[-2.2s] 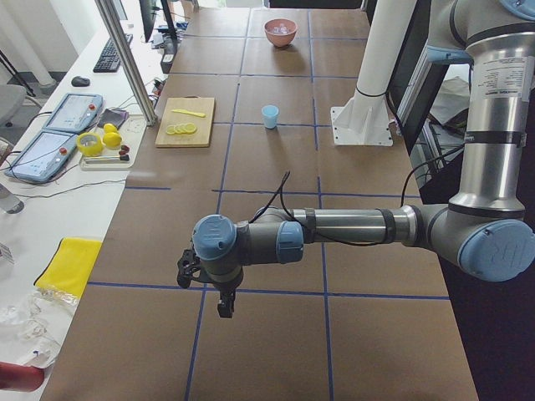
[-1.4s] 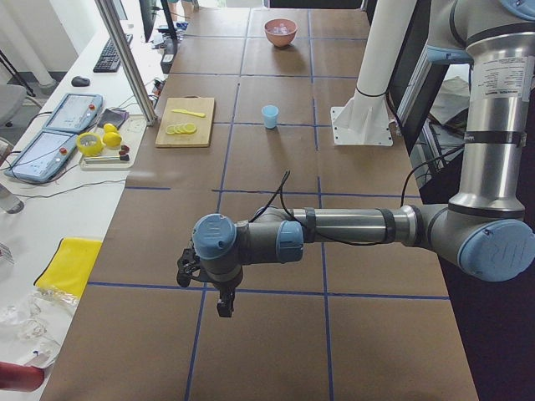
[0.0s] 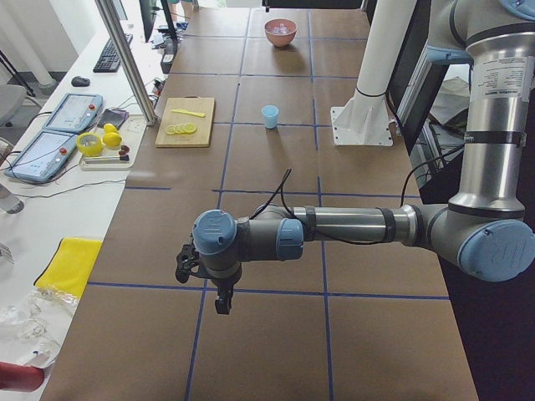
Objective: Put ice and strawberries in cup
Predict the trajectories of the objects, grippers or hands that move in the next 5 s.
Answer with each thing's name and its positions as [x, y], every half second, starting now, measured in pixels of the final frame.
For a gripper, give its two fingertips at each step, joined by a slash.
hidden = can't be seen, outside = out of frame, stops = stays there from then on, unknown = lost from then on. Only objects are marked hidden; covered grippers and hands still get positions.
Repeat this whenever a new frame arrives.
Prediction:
right gripper: [267, 12]/[267, 10] [269, 17]/[269, 16] [270, 23]/[270, 21] [272, 26]/[272, 25] [273, 28]/[273, 27] [274, 29]/[274, 28] stops

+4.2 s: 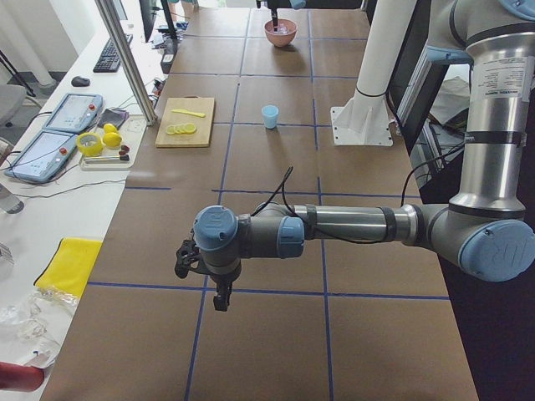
right gripper: [276, 31]/[276, 30] [276, 31]/[276, 30] [276, 31]/[276, 30] [276, 31]/[276, 30] [273, 26]/[273, 25] [269, 24]/[269, 23] [258, 33]/[259, 32] [253, 47]/[254, 46] [263, 76]/[263, 75] [270, 99]/[270, 98] [269, 105]/[269, 104]

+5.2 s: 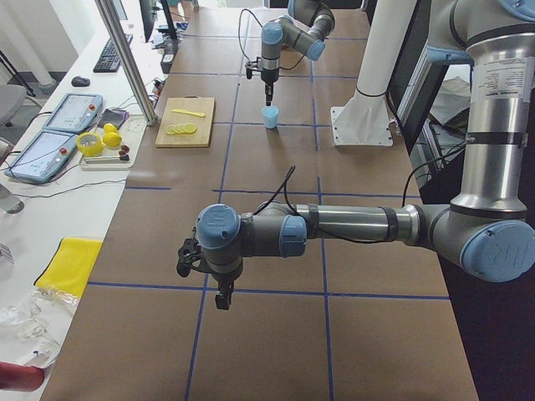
left gripper: [222, 309]/[224, 302] [222, 309]/[224, 301] [221, 308]/[223, 300] [219, 306]/[221, 299] [218, 304]/[219, 297] [217, 303]/[218, 295] [216, 301]/[218, 293] [216, 298]/[218, 290] [217, 292]/[218, 285] stops
right gripper: [268, 106]/[268, 105] [268, 107]/[268, 105] [268, 107]/[268, 105] [268, 104]/[268, 101] [264, 88]/[265, 85] [267, 67]/[268, 65] [272, 46]/[272, 44] [276, 30]/[276, 28] [280, 28]/[280, 27] stops

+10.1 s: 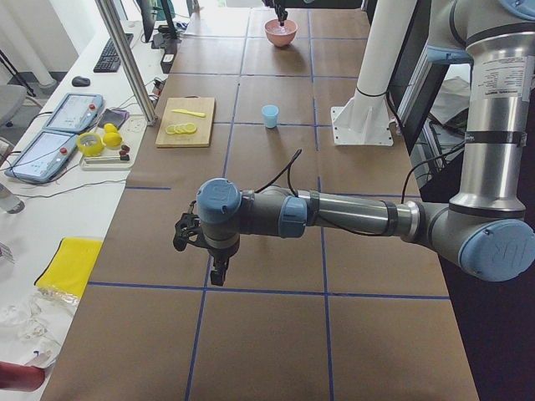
right gripper: [282, 26]/[282, 25] [273, 43]/[273, 42] [264, 60]/[264, 59] [255, 77]/[255, 76] [259, 87]/[259, 86] [264, 97]/[264, 96] [270, 107]/[270, 105] [271, 101]/[271, 99] [270, 91]/[270, 89] [270, 78]/[270, 77] [272, 58]/[272, 56]

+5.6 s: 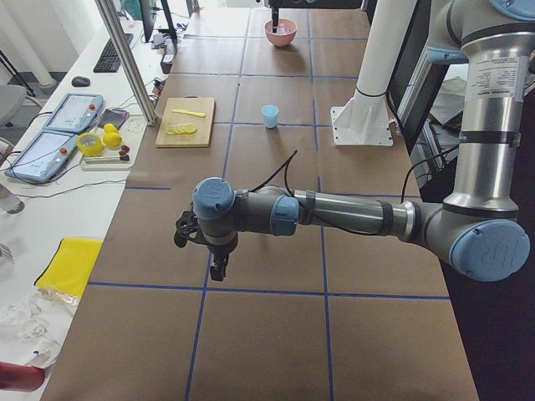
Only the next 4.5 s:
right gripper: [274, 33]/[274, 31] [279, 28]/[279, 26] [281, 26]/[281, 24] [283, 26]/[283, 24] [283, 27]/[283, 26] stops

